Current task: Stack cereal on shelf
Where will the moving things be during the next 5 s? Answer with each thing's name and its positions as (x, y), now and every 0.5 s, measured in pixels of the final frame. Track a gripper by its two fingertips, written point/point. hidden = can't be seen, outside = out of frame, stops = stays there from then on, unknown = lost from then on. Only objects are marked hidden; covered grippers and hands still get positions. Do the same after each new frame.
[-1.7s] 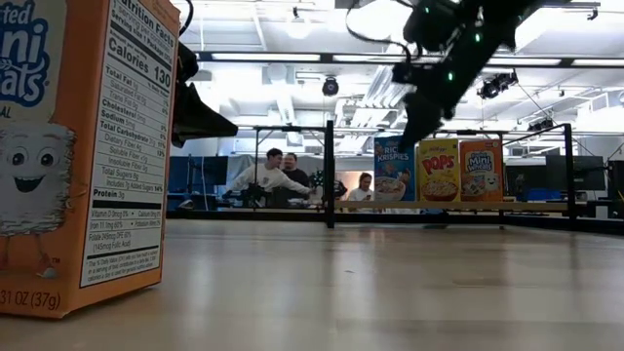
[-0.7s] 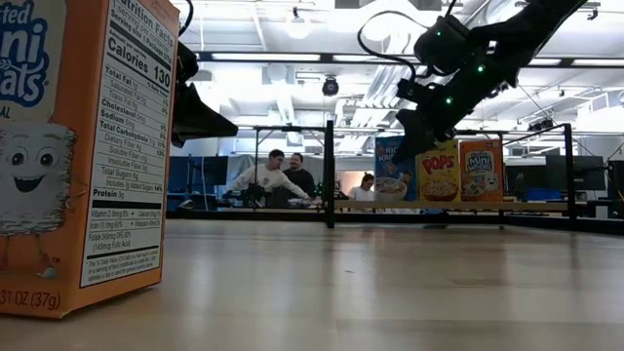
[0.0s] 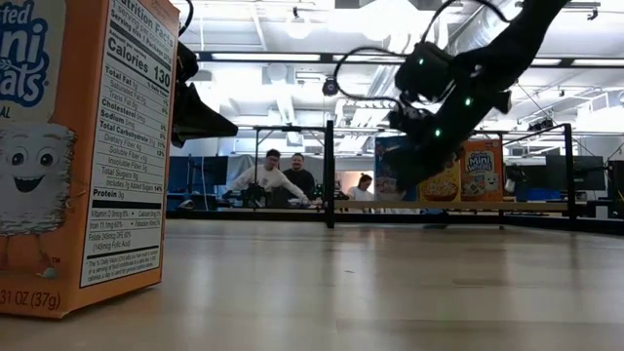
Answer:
robot's left gripper: (238, 112)/(238, 111) (238, 112)/(238, 111) (238, 112)/(238, 111) (238, 112)/(238, 111) (238, 112)/(238, 111) (246, 96)/(246, 96) (208, 96)/(208, 92) (109, 96)/(100, 82) (109, 121)/(93, 117) (100, 139)/(84, 136) (108, 128)/(99, 123)
robot's right gripper: (398, 189)/(399, 189) (397, 194)/(398, 194) (386, 189)/(387, 189) (387, 186)/(387, 186) (371, 166)/(371, 166) (370, 142)/(370, 142) (395, 131)/(395, 131) (403, 124)/(403, 124) stops

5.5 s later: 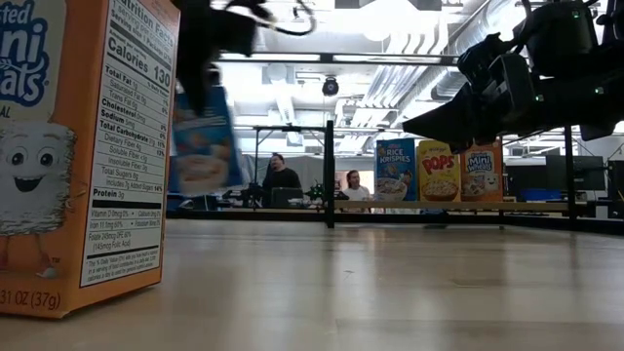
blue Rice Krispies box: (205, 141) (305, 164) (332, 175) (336, 175) (339, 184) (338, 186) (331, 186) (323, 186) (323, 186) (325, 181) (356, 144)
robot's left gripper: (202, 103)/(199, 94) (303, 121)/(302, 115) (326, 134)/(327, 130) (328, 134)/(331, 129) (336, 125)/(339, 116) (328, 64)/(331, 40) (273, 71)/(273, 43) (266, 78)/(266, 52) (266, 79)/(265, 53) stops
robot's right gripper: (404, 125)/(404, 125) (404, 125)/(404, 125) (405, 127)/(405, 127) (405, 127)/(405, 127) (404, 130)/(403, 130) (400, 129)/(398, 139) (345, 124)/(348, 129) (328, 124)/(332, 132) (330, 142)/(334, 148) (333, 142)/(336, 147) (372, 100)/(372, 105)

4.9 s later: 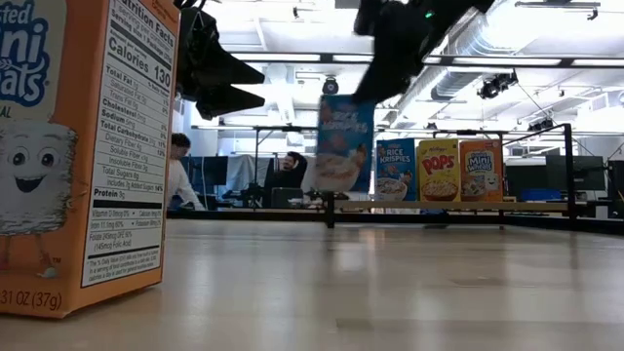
blue Rice Krispies box: (345, 143) (400, 146) (396, 164) stops
robot's left gripper: (265, 82)/(264, 57) (265, 81)/(265, 56) (265, 80)/(264, 53) (265, 82)/(263, 55) (265, 82)/(263, 56) (264, 85)/(263, 60) (263, 88)/(263, 62) (261, 87)/(261, 75) (261, 82)/(260, 79) (234, 88)/(234, 78) (40, 56)/(47, 23)
robot's right gripper: (353, 104)/(354, 111) (403, 113)/(403, 114) (396, 132)/(398, 132) (395, 133)/(399, 133) (432, 118)/(435, 118) (426, 147)/(427, 147) (423, 144)/(423, 144) (404, 147)/(404, 147) (392, 128)/(392, 128) (400, 108)/(400, 108) (401, 109)/(401, 109)

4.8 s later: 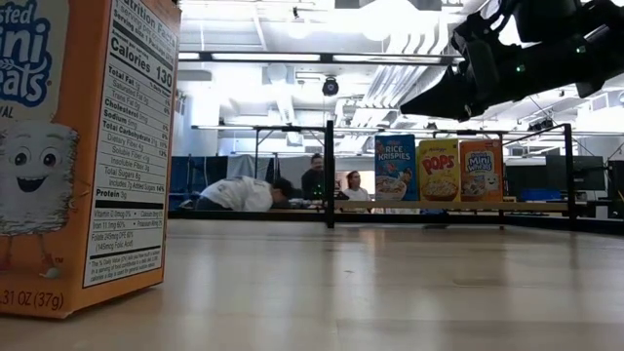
yellow Pops cereal box: hidden hidden hidden hidden (174, 128) (287, 148) (301, 160) (312, 170) (309, 177) stops
robot's left gripper: (125, 64)/(125, 36) outside/(3, 43) outside outside (146, 75)/(150, 60) (263, 102)/(265, 90) (298, 119)/(299, 108) (294, 121)/(295, 110) (294, 125)/(293, 108) (295, 96)/(290, 71) (283, 82)/(281, 55)

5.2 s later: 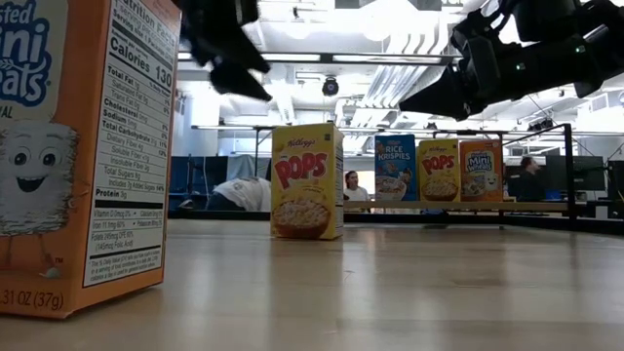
robot's left gripper: (273, 76)/(271, 45) (238, 125)/(231, 103) (236, 127)/(231, 110) (254, 98)/(254, 98) (253, 81)/(253, 81) (253, 86)/(253, 86) (253, 86)/(253, 86) (253, 86)/(253, 86) (251, 93)/(251, 93) (251, 98)/(251, 98) (250, 101)/(250, 101)
robot's right gripper: (400, 105)/(400, 105) (400, 106)/(402, 112) (400, 106)/(403, 113) (395, 101)/(396, 105) (383, 80)/(384, 92) (359, 48)/(363, 69) (358, 42)/(363, 68) (350, 62)/(360, 83) (325, 82)/(336, 103) (311, 89)/(327, 115) (302, 133)/(320, 148)

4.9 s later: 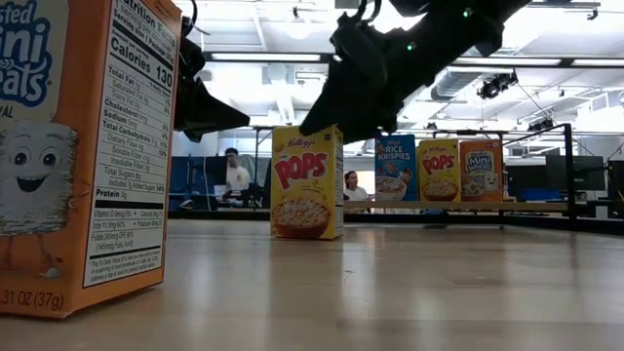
yellow Pops cereal box: (307, 181) (306, 181) (334, 143) (393, 128) (461, 147) (442, 162) (441, 166) stops
robot's right gripper: (303, 130)/(321, 146) (305, 138)/(314, 146) (311, 119)/(317, 125) (443, 79)/(442, 82) (461, 122)/(462, 122) (441, 140)/(443, 140) (439, 148)/(445, 146) (448, 121)/(454, 121) (463, 143)/(463, 143) (458, 134)/(459, 133) (437, 140)/(438, 140)

